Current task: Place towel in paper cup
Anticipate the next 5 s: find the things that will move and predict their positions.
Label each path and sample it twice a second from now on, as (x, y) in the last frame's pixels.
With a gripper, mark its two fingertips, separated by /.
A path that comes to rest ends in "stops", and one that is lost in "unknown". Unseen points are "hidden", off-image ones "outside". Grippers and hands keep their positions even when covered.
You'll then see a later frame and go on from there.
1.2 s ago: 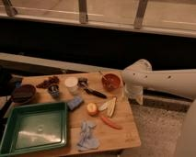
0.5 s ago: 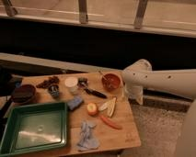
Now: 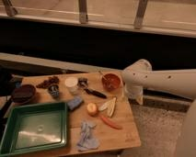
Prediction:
robot's right gripper: (124, 100)/(143, 103) (124, 100)/(143, 103) (124, 100)/(143, 103) (115, 109)/(135, 109) (98, 119)/(117, 115) (87, 124)/(105, 117) (84, 126)/(102, 119) (77, 132)/(94, 124) (79, 134)/(96, 125) (85, 132)/(93, 128) (89, 127)/(90, 126)

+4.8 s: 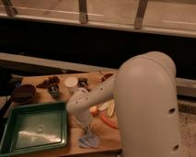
blue crumpled towel: (89, 138) (90, 128) (88, 111) (80, 97) (77, 92) (75, 90) (69, 87) (68, 84) (69, 82) (71, 81) (73, 83)
robot's right gripper: (88, 130)/(90, 129) (90, 120)/(91, 120) (88, 102)/(89, 101) (78, 87)/(79, 86) (77, 83)/(78, 83) (76, 82)/(77, 82) (70, 78)/(71, 77) (68, 75)/(69, 74) (67, 74)/(68, 73) (67, 74)/(73, 71) (64, 76)/(78, 70)

